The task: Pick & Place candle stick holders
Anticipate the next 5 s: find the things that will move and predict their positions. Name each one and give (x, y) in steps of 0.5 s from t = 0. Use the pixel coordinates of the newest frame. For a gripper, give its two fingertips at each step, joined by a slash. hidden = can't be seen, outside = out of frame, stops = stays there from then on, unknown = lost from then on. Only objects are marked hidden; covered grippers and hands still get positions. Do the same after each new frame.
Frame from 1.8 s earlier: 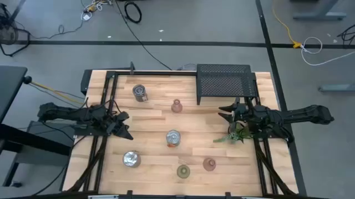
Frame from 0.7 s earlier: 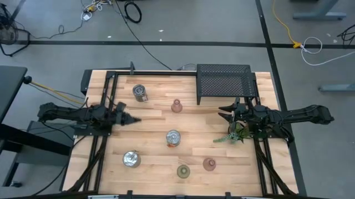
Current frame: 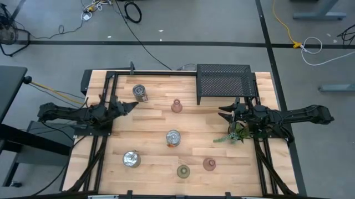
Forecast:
silver tin can with torn label: (140, 93) (140, 93) (140, 93) (140, 93) (140, 93) (140, 93) (140, 93) (142, 91) (144, 88) (146, 85) (161, 78)
robot's left gripper: (139, 102)/(139, 102) (137, 96)/(138, 96) (129, 82)/(136, 84) (136, 85)/(143, 87) (131, 83)/(139, 86) (129, 86)/(136, 88) (132, 88)/(137, 90) (134, 88)/(134, 88) (136, 90)/(136, 90) (141, 77)/(141, 77) (152, 70)/(152, 70)
robot's right gripper: (217, 113)/(218, 108) (217, 113)/(218, 108) (220, 106)/(221, 102) (229, 97)/(228, 94) (229, 97)/(228, 94) (229, 96)/(228, 93) (229, 95)/(229, 93) (229, 94)/(229, 92) (226, 97)/(225, 94) (209, 97)/(213, 88) (188, 90)/(192, 79)

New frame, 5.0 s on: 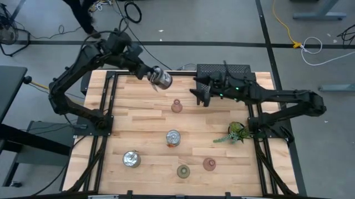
silver tin can with torn label: (161, 78) (163, 85) (163, 87) (163, 88) (162, 89) (161, 89) (178, 81) (229, 65) (242, 65) (243, 65) (246, 67)
robot's left gripper: (152, 70)/(152, 70) (155, 76)/(155, 76) (155, 78)/(155, 78) (155, 78)/(155, 78) (157, 78)/(157, 78) (157, 77)/(157, 77) (155, 62)/(156, 62) (149, 56)/(149, 56) (155, 53)/(155, 53) (162, 58)/(163, 58) (169, 64)/(169, 64)
robot's right gripper: (188, 90)/(192, 79) (173, 95)/(176, 82) (165, 95)/(168, 81) (160, 96)/(163, 82) (158, 94)/(161, 83) (158, 95)/(161, 85) (173, 87)/(177, 76) (227, 66)/(237, 58) (236, 67)/(247, 64) (238, 65)/(249, 63) (237, 70)/(247, 69)

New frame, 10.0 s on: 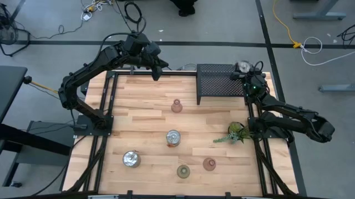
robot's left gripper: (168, 65)/(168, 65) (168, 66)/(168, 66) (168, 66)/(168, 67) (167, 75)/(167, 75) stops
robot's right gripper: (237, 64)/(250, 65) (240, 61)/(254, 62) (228, 73)/(234, 63) (214, 109)/(207, 98) (220, 121)/(208, 114) (216, 149)/(211, 146) (211, 166)/(214, 165) (209, 167)/(214, 167) (212, 165)/(218, 165) (211, 164)/(217, 164) (210, 165)/(213, 165)

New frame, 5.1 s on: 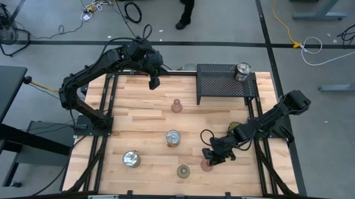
pink glass candlestick holder: (207, 165) (209, 139) (212, 114) (221, 89) (243, 88) (243, 85) (242, 85) (243, 85) stops
robot's right gripper: (211, 164)/(212, 164) (206, 153)/(206, 153) (207, 121)/(207, 121) (229, 92)/(229, 92) (248, 92)/(248, 92) (247, 87)/(247, 87) (245, 87)/(245, 87) (248, 87)/(248, 87) (247, 86)/(248, 86) (246, 86)/(248, 86) (247, 85)/(250, 85)

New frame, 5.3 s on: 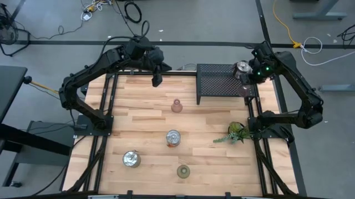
robot's left gripper: (171, 69)/(171, 69) (172, 68)/(172, 68) (172, 68)/(172, 68) (172, 68)/(172, 68) (166, 75)/(166, 76) (155, 83)/(155, 84) (151, 109)/(151, 109) (166, 116)/(170, 123) (166, 128)/(173, 137) (168, 133)/(175, 142) (171, 136)/(178, 145)
robot's right gripper: (247, 84)/(250, 84) (245, 82)/(249, 82) (245, 82)/(248, 82) (247, 78)/(250, 78) (230, 76)/(231, 76) (214, 93)/(213, 92) (208, 112)/(207, 111) (224, 126)/(221, 123) (230, 125)/(228, 123) stops

